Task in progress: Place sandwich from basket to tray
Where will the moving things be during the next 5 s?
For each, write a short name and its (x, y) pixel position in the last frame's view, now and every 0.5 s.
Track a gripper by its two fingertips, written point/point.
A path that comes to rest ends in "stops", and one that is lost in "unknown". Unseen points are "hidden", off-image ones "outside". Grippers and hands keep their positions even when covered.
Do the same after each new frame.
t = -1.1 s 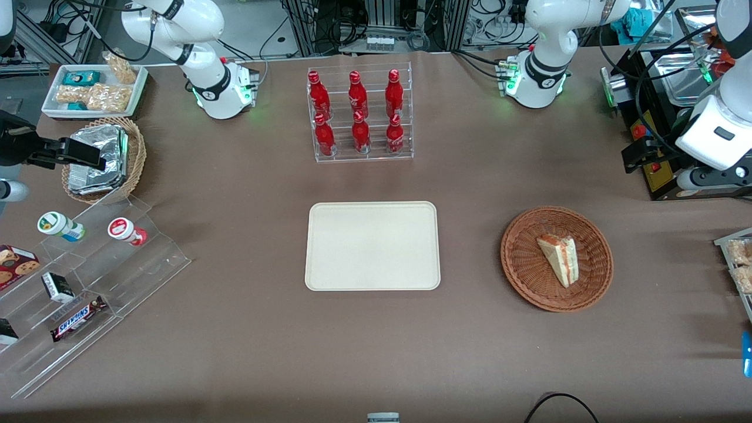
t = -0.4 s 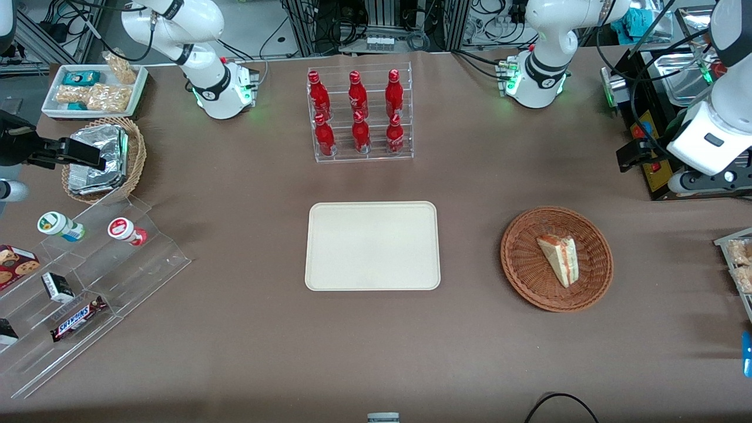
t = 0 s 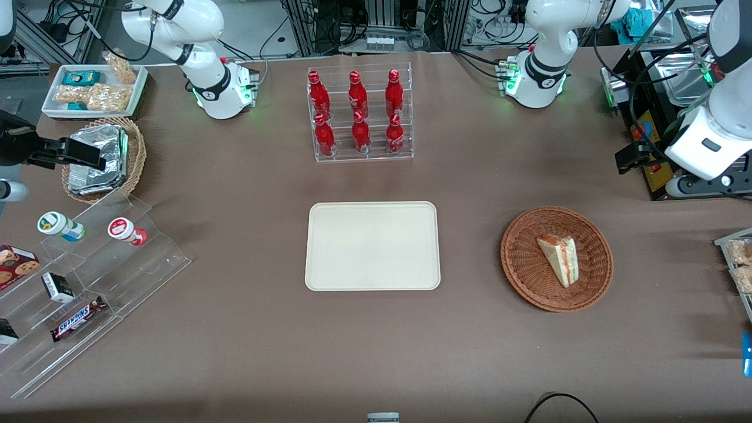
triangular sandwich: (560, 257) (560, 257) (560, 257) (560, 257) (560, 257) (560, 257) (547, 252) (476, 233) (400, 225) (381, 231) (374, 236)
gripper: (622, 170)/(671, 166) (591, 214)/(631, 205) (569, 242)/(600, 228) (558, 248)/(585, 232) (551, 253)/(577, 237) (551, 250)/(562, 243) (548, 243)/(554, 239) (463, 206)/(469, 205) (395, 207)/(401, 206) (379, 219)/(386, 218) (360, 224)/(388, 219)

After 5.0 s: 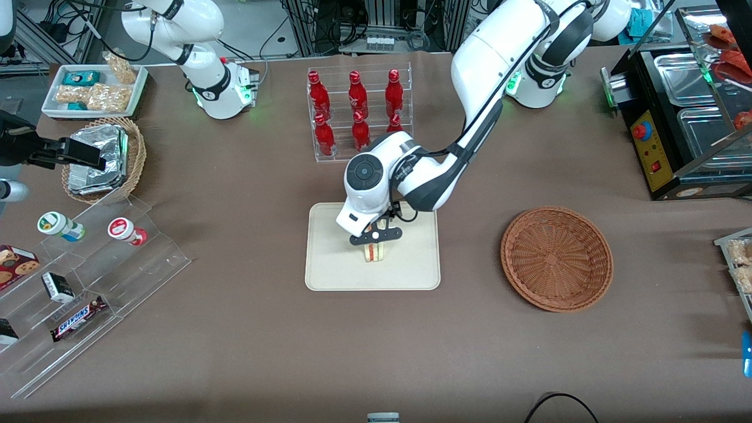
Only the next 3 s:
gripper: (359, 224)/(388, 219) (389, 228)/(423, 219) (509, 193)/(550, 185) (602, 160)/(647, 151) (607, 138)/(653, 129) (621, 136)/(671, 133) unknown

